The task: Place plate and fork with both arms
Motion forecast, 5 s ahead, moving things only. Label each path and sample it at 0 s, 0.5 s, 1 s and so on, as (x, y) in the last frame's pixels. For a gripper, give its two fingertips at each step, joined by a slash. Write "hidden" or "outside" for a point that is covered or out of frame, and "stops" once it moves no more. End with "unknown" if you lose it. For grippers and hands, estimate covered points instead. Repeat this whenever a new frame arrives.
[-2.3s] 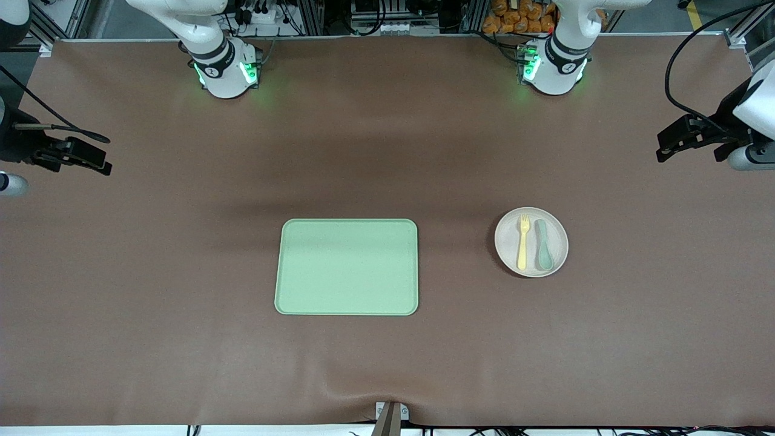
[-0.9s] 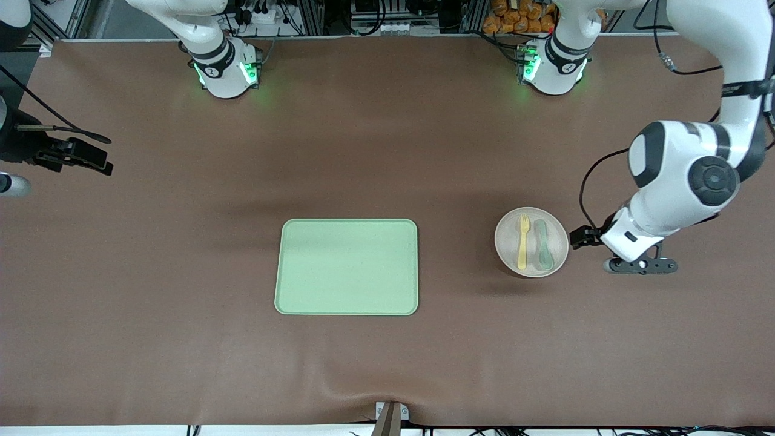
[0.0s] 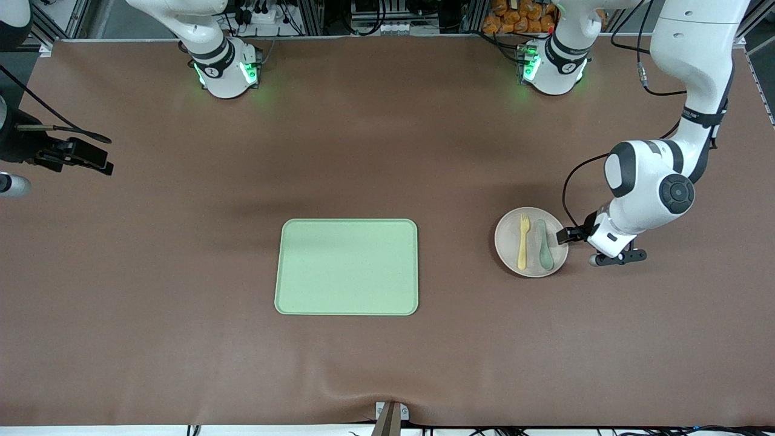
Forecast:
round beige plate: (532, 242) (531, 244) (531, 246) (528, 249) (485, 257) (442, 265) (398, 268) (378, 265) stops
yellow fork: (523, 241) (523, 243) (523, 246) (521, 249) (479, 257) (436, 265) (393, 268) (372, 265) (366, 265) stops
pale green spoon: (545, 245) (545, 247) (546, 249) (544, 251) (501, 259) (458, 268) (414, 270) (392, 268) (386, 268) stops
robot's left gripper: (561, 242)/(584, 238) (559, 241)/(577, 238) (559, 240)/(570, 238) (563, 242)/(564, 242) (555, 257)/(556, 257) (503, 269)/(504, 269) (431, 261)/(432, 261) (408, 261)/(410, 261) (402, 261)/(408, 260) (407, 272)/(437, 271) (475, 267)/(515, 264)
robot's right gripper: (64, 168)/(111, 170) (64, 168)/(110, 170) (63, 167)/(110, 170) (64, 167)/(110, 169) (65, 167)/(111, 169) (65, 167)/(111, 169) (65, 167)/(111, 169) (65, 167)/(111, 169) (65, 167)/(111, 169) (75, 174)/(121, 175) (121, 189)/(163, 186)

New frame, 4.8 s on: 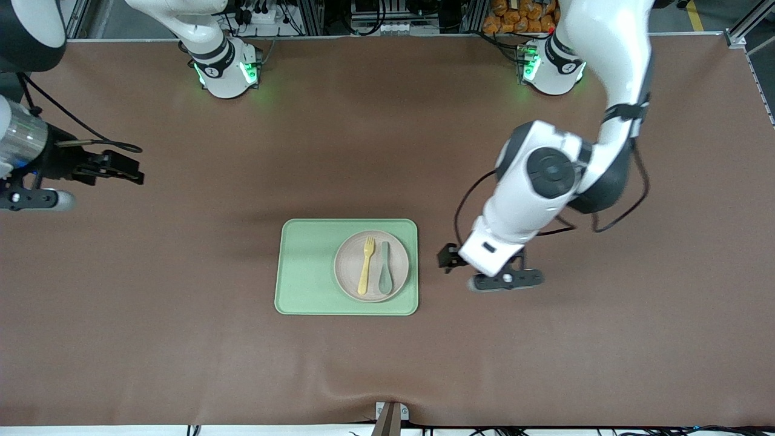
robot's left gripper: (446, 270)/(485, 266) (531, 259)/(573, 252) (624, 212)/(671, 206) (665, 177)/(714, 174) (683, 173)/(735, 172) (683, 173)/(735, 172) (682, 173)/(734, 172) (682, 173)/(734, 172) (680, 173)/(731, 172) (688, 174)/(738, 171) (689, 174)/(740, 171)
robot's right gripper: (96, 181)/(141, 180) (161, 218)/(202, 215) (244, 258)/(282, 258) (301, 265)/(336, 268) (318, 261)/(353, 265) (333, 261)/(367, 264) (334, 260)/(366, 262) (348, 254)/(371, 256) (353, 252)/(372, 254) (356, 250)/(374, 252) (362, 251)/(372, 251)

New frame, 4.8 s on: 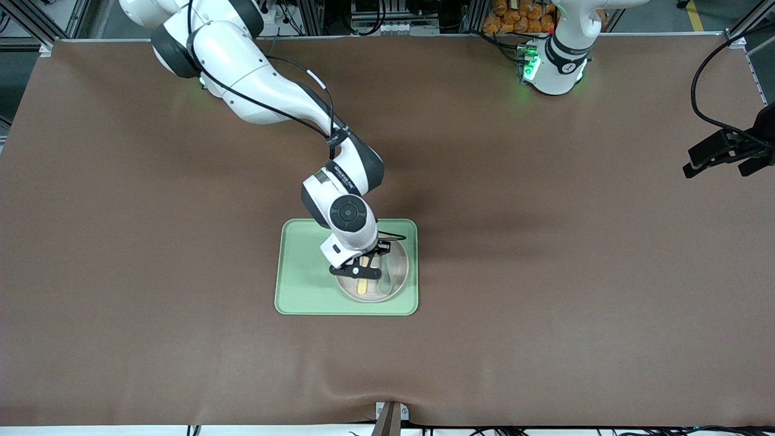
yellow fork: (366, 265) (347, 273) (329, 282) (313, 285) (304, 279) stops
robot's left gripper: (688, 174)/(739, 171) (691, 174)/(742, 171) (691, 174)/(744, 171) (691, 174)/(743, 171) (687, 174)/(739, 172) (685, 174)/(737, 172) (682, 174)/(734, 171) (681, 174)/(732, 171) (679, 174)/(730, 171) (677, 175)/(729, 173) (654, 171)/(706, 171)
robot's right gripper: (361, 250)/(373, 252) (362, 252)/(372, 253) (342, 260)/(352, 261) (312, 269)/(322, 270) (297, 261)/(306, 262) (300, 258)/(310, 259) (293, 258)/(315, 261) (239, 265)/(275, 272) (141, 246)/(182, 253) (78, 211)/(121, 217) (99, 168)/(144, 170)

